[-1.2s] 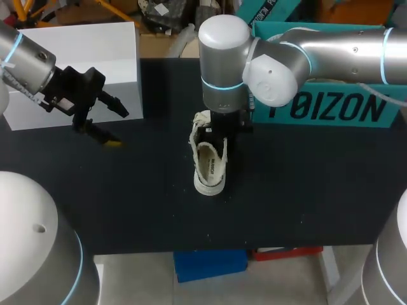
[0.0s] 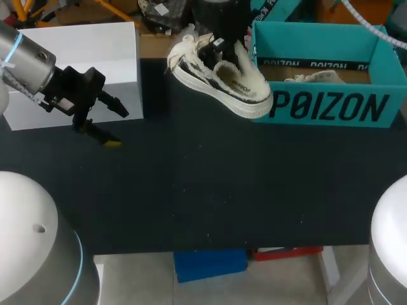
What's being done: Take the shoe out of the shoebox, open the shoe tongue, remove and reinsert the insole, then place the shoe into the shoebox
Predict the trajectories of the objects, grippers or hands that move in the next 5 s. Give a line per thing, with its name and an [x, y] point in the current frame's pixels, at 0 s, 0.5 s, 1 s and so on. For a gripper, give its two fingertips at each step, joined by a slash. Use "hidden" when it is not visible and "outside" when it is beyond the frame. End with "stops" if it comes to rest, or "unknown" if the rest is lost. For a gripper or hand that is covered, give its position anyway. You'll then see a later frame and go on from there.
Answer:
black and white canvas sneaker: [219, 78] [228, 71] [270, 58] [322, 41] [324, 31] [325, 24] [320, 27] [314, 33] [310, 43] [312, 50] [314, 55]
robot's right gripper: [237, 71]/[237, 70] [230, 60]/[231, 59] [267, 48]/[267, 47] [324, 26]/[324, 25] [327, 12]/[327, 11] [324, 9]/[324, 8] [318, 16]/[318, 16] [317, 25]/[317, 24] [312, 36]/[312, 36] [315, 42]/[315, 42] [316, 49]/[316, 48]

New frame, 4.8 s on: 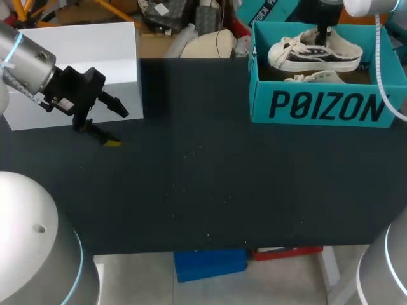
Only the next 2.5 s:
black and white canvas sneaker: [315, 53] [313, 59] [310, 69] stops
robot's right gripper: [317, 46]/[317, 45] [314, 52]/[315, 51] [314, 56]/[315, 51] [319, 46]/[319, 42] [307, 40]/[308, 31] [284, 51]/[289, 37]

